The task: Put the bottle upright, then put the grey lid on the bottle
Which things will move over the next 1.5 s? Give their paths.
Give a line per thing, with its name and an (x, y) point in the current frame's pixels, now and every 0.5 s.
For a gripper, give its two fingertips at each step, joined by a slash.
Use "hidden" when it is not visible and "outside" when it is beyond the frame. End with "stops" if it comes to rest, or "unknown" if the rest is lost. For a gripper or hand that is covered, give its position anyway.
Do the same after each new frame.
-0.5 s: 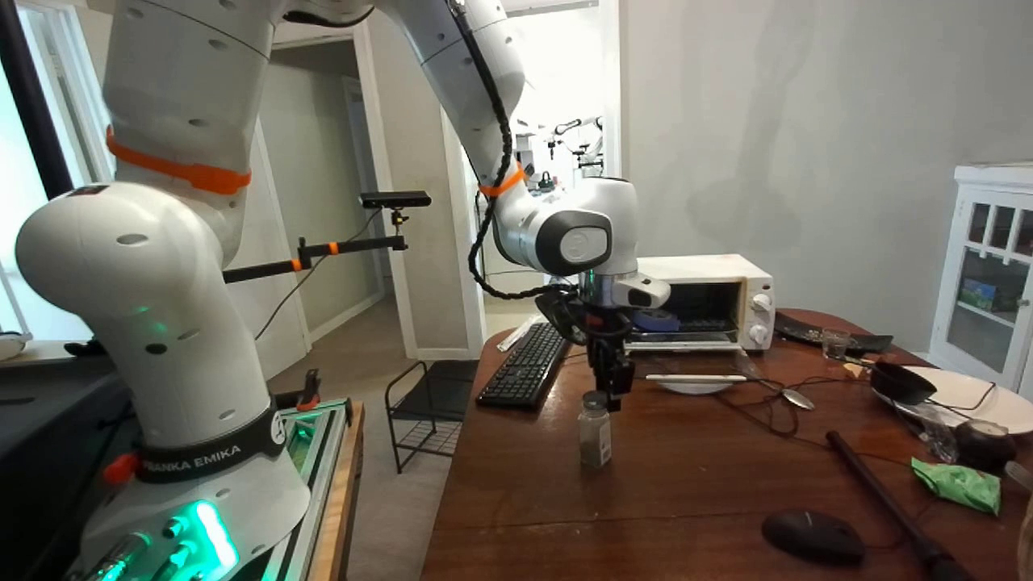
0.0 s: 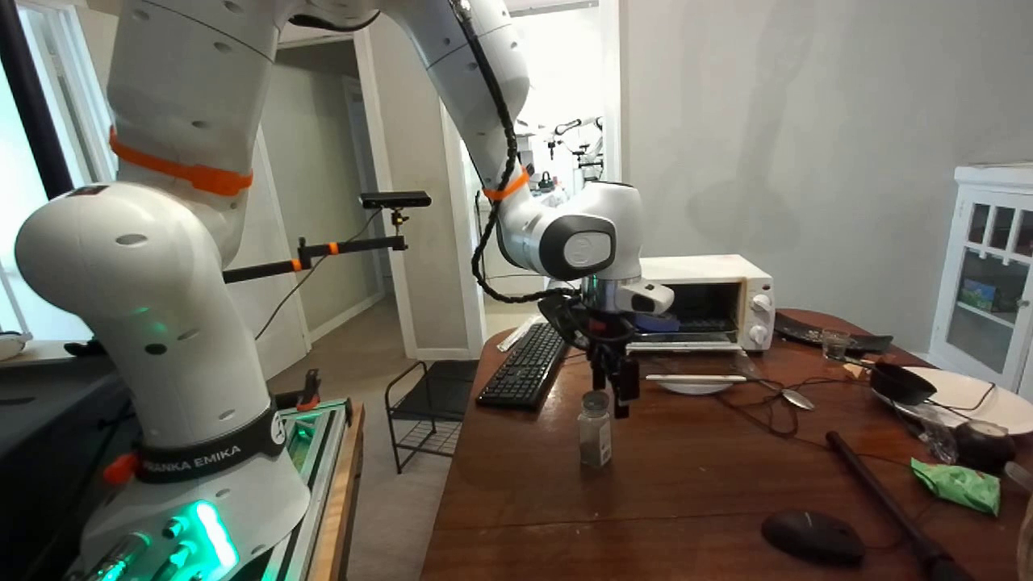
gripper: (621, 416)/(599, 390) (636, 416)/(614, 389) (643, 418)/(625, 390) (648, 420)/(633, 391)

